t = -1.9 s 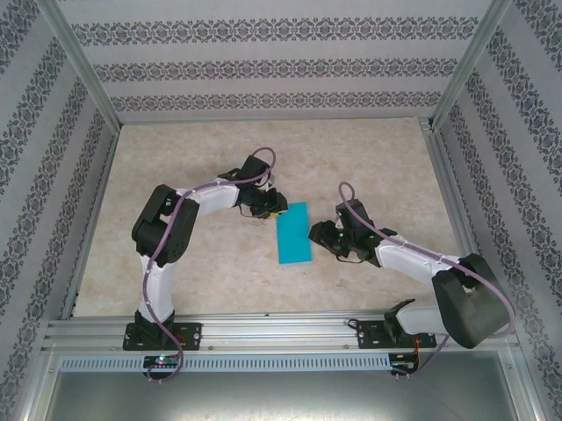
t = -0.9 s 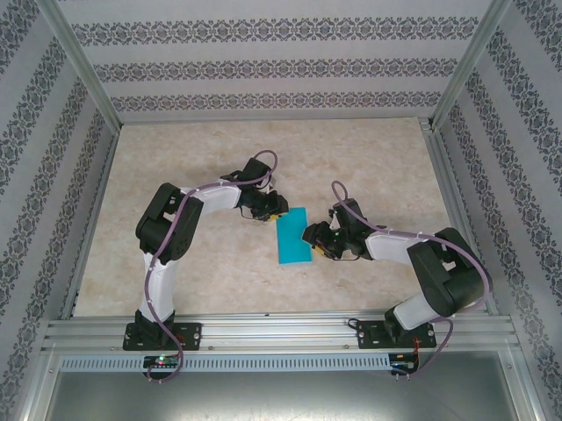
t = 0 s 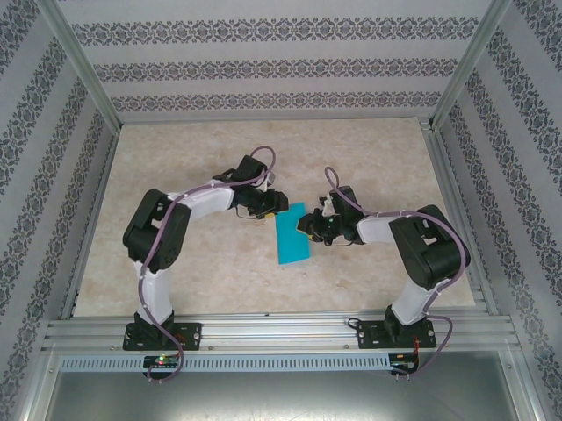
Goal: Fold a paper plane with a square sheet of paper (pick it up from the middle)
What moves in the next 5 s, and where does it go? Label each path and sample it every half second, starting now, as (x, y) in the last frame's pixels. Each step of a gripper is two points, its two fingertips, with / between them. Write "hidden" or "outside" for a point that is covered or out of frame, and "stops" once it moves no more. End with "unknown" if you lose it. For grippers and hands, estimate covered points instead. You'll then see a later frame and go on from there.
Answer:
robot's left gripper: (277, 213)/(287, 210) (290, 248)/(305, 257) (290, 246)/(304, 260) (294, 247)/(296, 249) (285, 245)/(285, 245) (286, 246)/(286, 246) (283, 246)/(283, 246) (281, 241)/(281, 241) stops
robot's right gripper: (297, 228)/(300, 231) (296, 224)/(296, 224) (296, 224)/(296, 225) (296, 225)/(297, 227) (308, 218)/(314, 224) (295, 212)/(297, 213) (294, 220)/(296, 220) stops

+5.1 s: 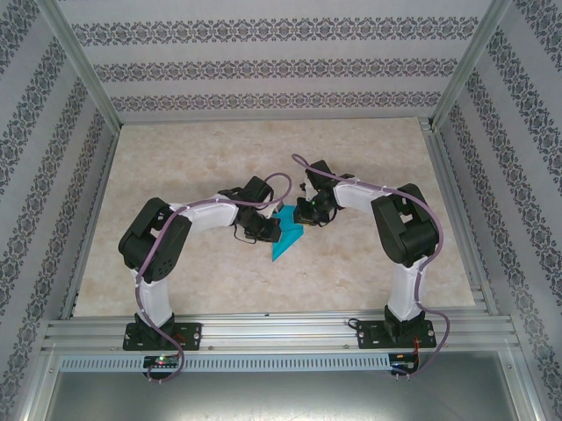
robot's right gripper: (297, 223)/(299, 223) (297, 223)/(299, 223) (297, 223)/(299, 223) (296, 223)/(299, 223) (296, 223)/(299, 223) (296, 223)/(299, 223) (296, 223)/(299, 223) (296, 223)/(299, 223) (295, 221)/(300, 222) (298, 237)/(298, 237) (273, 260)/(273, 260)

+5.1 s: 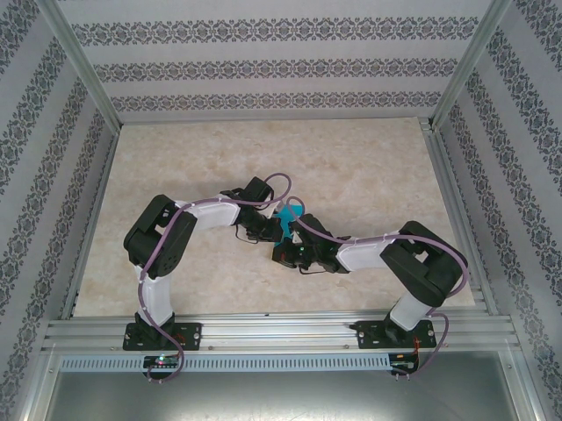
robot's right gripper: (272, 258)/(272, 258) (274, 255)/(274, 255) (273, 257)/(273, 257) (281, 249)/(281, 249) (280, 252)/(280, 252) (286, 239)/(286, 239) (287, 242)/(287, 242) (289, 243)/(289, 243) (293, 235)/(293, 236) (298, 238)/(298, 238) (297, 229)/(297, 229)

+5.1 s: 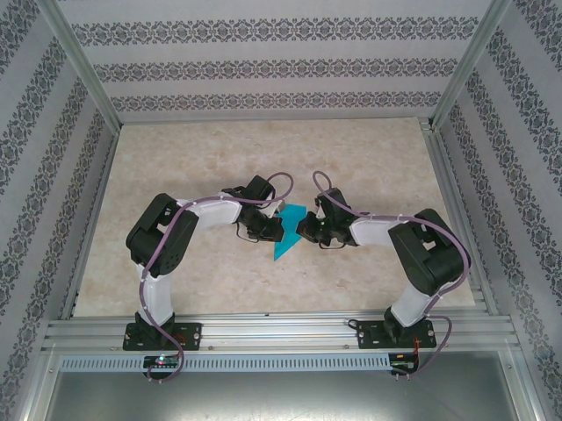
robot's left gripper: (279, 240)/(281, 241) (279, 242)/(281, 242) (279, 243)/(281, 243) (279, 243)/(282, 243) (280, 242)/(283, 243) (276, 238)/(282, 239) (278, 238)/(282, 238) (279, 244)/(280, 244) (278, 244)/(280, 244) (280, 240)/(283, 240) (287, 252)/(289, 252)
robot's right gripper: (298, 232)/(298, 232) (303, 231)/(304, 232) (301, 232)/(302, 233) (301, 229)/(302, 229) (293, 235)/(293, 235) (293, 237)/(294, 237) (293, 236)/(294, 237) (293, 235)/(295, 236) (288, 236)/(289, 237) stops

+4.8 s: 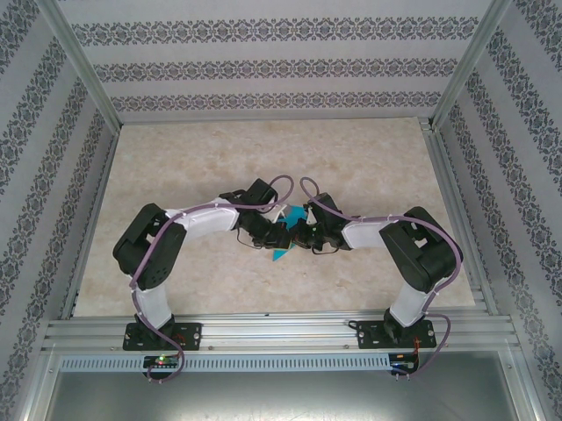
robot's left gripper: (288, 249)/(290, 249) (285, 253)/(287, 253) (282, 258)/(284, 258) (274, 263)/(274, 263) (279, 257)/(281, 257) (274, 261)/(275, 261) (275, 252)/(277, 251) stops
robot's right gripper: (289, 239)/(289, 239) (289, 238)/(290, 239) (290, 238)/(290, 239) (290, 238)/(290, 239) (289, 238)/(290, 239) (289, 238)/(290, 239) (289, 238)/(290, 239) (290, 237)/(291, 238) (284, 235)/(284, 235) (289, 236)/(290, 237) (305, 224)/(306, 225)

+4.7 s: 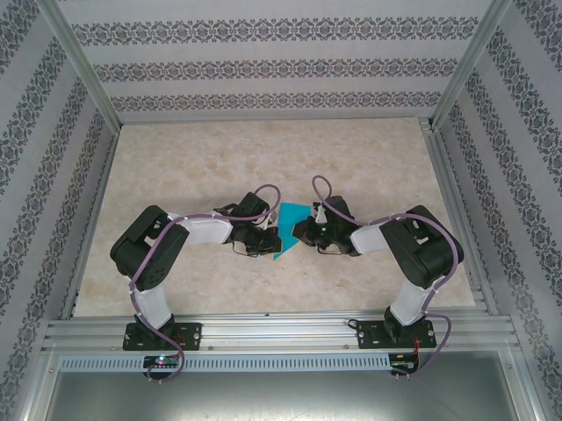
robot's left gripper: (279, 251)/(280, 251) (278, 252)/(279, 252) (274, 237)/(276, 237) (273, 238)/(275, 238) (266, 246)/(277, 247) (275, 245)/(291, 251) (267, 243)/(280, 249) (267, 245)/(278, 250) (269, 245)/(277, 249) (271, 245)/(278, 248) (275, 248)/(279, 250)
robot's right gripper: (294, 233)/(294, 233) (310, 218)/(313, 220) (306, 225)/(315, 230) (293, 229)/(302, 235) (285, 221)/(293, 226) (287, 215)/(292, 219) (288, 216)/(293, 219) (290, 214)/(292, 216) (290, 214)/(293, 216) (293, 213)/(295, 216) (302, 215)/(306, 218)

